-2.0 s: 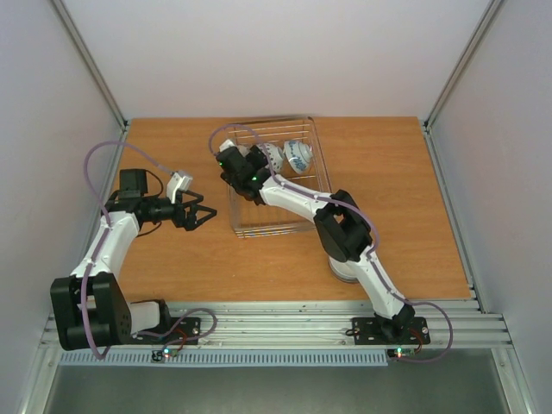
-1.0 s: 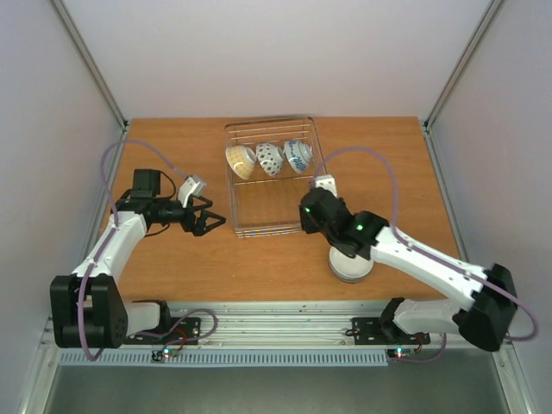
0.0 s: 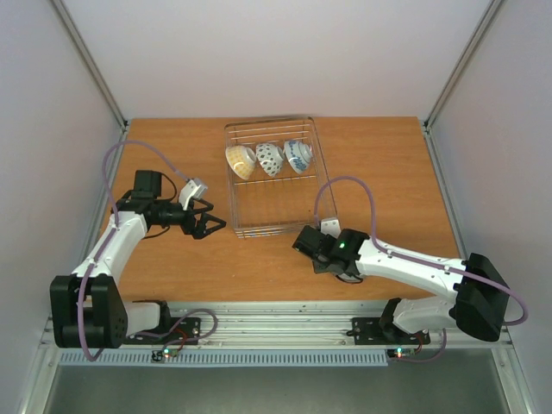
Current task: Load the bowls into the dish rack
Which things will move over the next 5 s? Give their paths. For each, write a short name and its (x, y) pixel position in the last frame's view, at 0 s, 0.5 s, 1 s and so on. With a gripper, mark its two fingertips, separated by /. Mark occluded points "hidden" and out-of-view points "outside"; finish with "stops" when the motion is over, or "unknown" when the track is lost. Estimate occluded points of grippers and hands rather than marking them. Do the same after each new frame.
white bowl: (350, 260) (349, 254) (332, 228) (301, 199) (271, 180) (264, 178) (262, 176) (261, 178) (259, 181) (258, 186) (254, 200)
robot's left gripper: (215, 205)/(226, 223) (215, 205)/(226, 223) (215, 205)/(226, 223) (215, 206)/(226, 224) (216, 205)/(226, 225) (216, 206)/(226, 225) (215, 204)/(226, 222) (215, 204)/(226, 221) (215, 204)/(226, 221) (210, 201)/(225, 216) (197, 193)/(218, 204)
robot's right gripper: (316, 253)/(323, 249) (320, 254)/(321, 253) (305, 231)/(306, 231) (286, 194)/(286, 193) (268, 166)/(269, 166) (267, 168)/(267, 168) (268, 165)/(268, 165) (266, 167)/(266, 167) (263, 171)/(263, 171) (253, 177)/(254, 177) (239, 205)/(240, 204)

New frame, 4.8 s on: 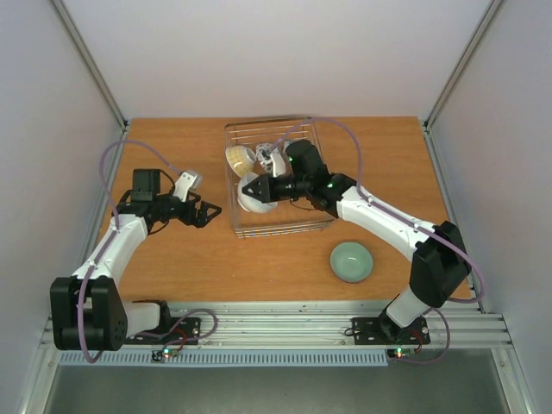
white bowl: (256, 193) (248, 213) (243, 227) (243, 229) (242, 231) (238, 235) (232, 243) stops
robot's left gripper: (203, 196)/(222, 210) (192, 191)/(214, 201) (202, 183)/(217, 195) (218, 213)/(229, 228) (228, 224)/(235, 236) (232, 229)/(233, 230) stops
robot's right gripper: (239, 185)/(240, 185) (231, 225)/(232, 224) (218, 252)/(218, 250) (220, 254)/(220, 252) (218, 251)/(218, 250) (213, 254)/(214, 249) (229, 252)/(239, 222) (242, 253)/(259, 215) (250, 247)/(261, 214) (241, 249)/(248, 219) (239, 248)/(248, 222)

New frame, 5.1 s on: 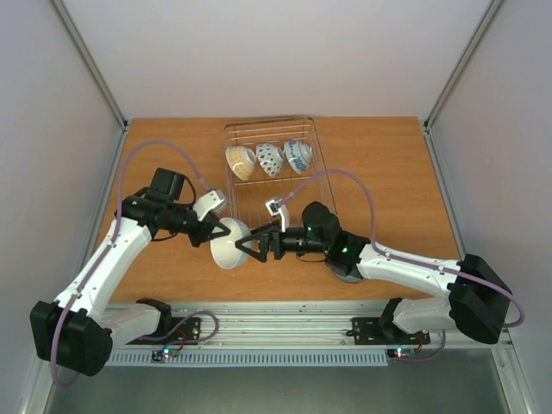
white bowl: (230, 243) (233, 238) (241, 227) (248, 218) hidden (293, 186) (300, 192) (301, 195) stops
robot's left gripper: (230, 229)/(231, 230) (227, 227)/(227, 228) (226, 225)/(229, 232) (214, 204)/(233, 226) stops
robot's right gripper: (237, 250)/(246, 224) (235, 247)/(239, 233) (234, 251)/(239, 234) (246, 217)/(262, 198) (264, 196)/(284, 178) (274, 192)/(290, 174) (289, 196)/(304, 179) (289, 199)/(303, 182) (286, 200)/(303, 180) (272, 201)/(294, 179) (306, 193)/(329, 182)

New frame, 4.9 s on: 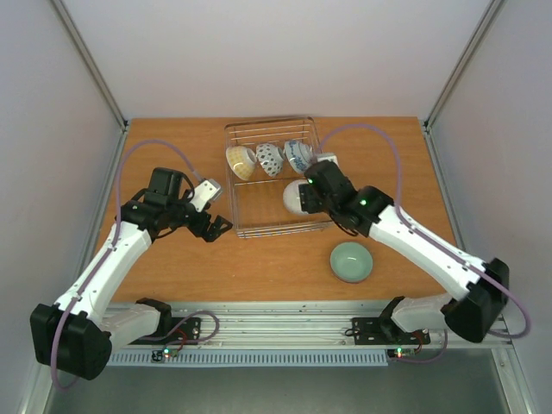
pale green bowl: (351, 262) (351, 262) (351, 262) (347, 257) (350, 257) (336, 243) (290, 222) (251, 222) (237, 227) (234, 231) (234, 237)
robot's left gripper: (214, 205)/(233, 226) (215, 206)/(234, 227) (217, 208)/(235, 229) (218, 209)/(236, 230) (219, 209)/(237, 231) (220, 210)/(238, 231) (232, 211)/(244, 232) (230, 211)/(244, 231) (233, 218)/(234, 219) (235, 224)/(236, 225) (235, 225)/(236, 226)
robot's right gripper: (298, 188)/(323, 174) (340, 235)/(353, 232) (354, 258)/(366, 256) (358, 255)/(360, 255) (363, 256)/(364, 256) (350, 235)/(352, 235) (298, 208)/(300, 208) (258, 204)/(259, 203) (243, 209)/(244, 208) (234, 219)/(256, 197) (239, 233)/(257, 211)

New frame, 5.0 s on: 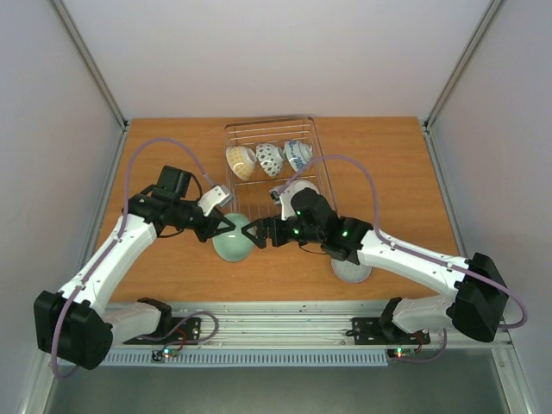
pale green bowl: (234, 237) (234, 238) (232, 239) (238, 230) (253, 201) (267, 198) hidden hidden (265, 196) stops
robot's left gripper: (235, 225)/(236, 226) (235, 225)/(236, 227) (234, 226)/(235, 228) (230, 218)/(239, 233) (223, 211)/(239, 232) (223, 212)/(239, 232) (218, 211)/(236, 231) (191, 196)/(217, 214) (172, 184)/(203, 198) (166, 182)/(199, 196) (166, 181)/(199, 194)
robot's right gripper: (239, 233)/(258, 212) (235, 237)/(247, 219) (234, 237)/(241, 226) (238, 238)/(249, 227) (243, 195)/(261, 181) (255, 194)/(271, 178) (251, 191)/(263, 174) (253, 191)/(264, 174) (253, 195)/(262, 178) stops

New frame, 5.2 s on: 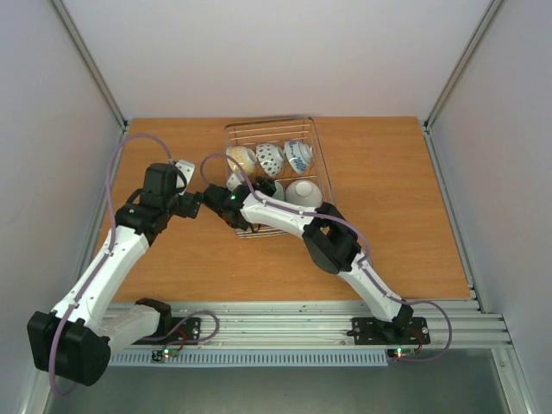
pale green bowl: (269, 197) (268, 199) hidden (262, 205) (260, 205) (256, 205) (253, 205) (252, 205) (251, 202) stops
robot's right gripper: (253, 200)/(262, 177) (248, 207)/(260, 181) (242, 198)/(257, 176) (271, 189)/(271, 189) (272, 198)/(272, 198) (264, 191)/(264, 191) (264, 195)/(264, 195) (258, 204)/(258, 204) (253, 206)/(253, 206) (251, 200)/(251, 200) (264, 203)/(264, 203)

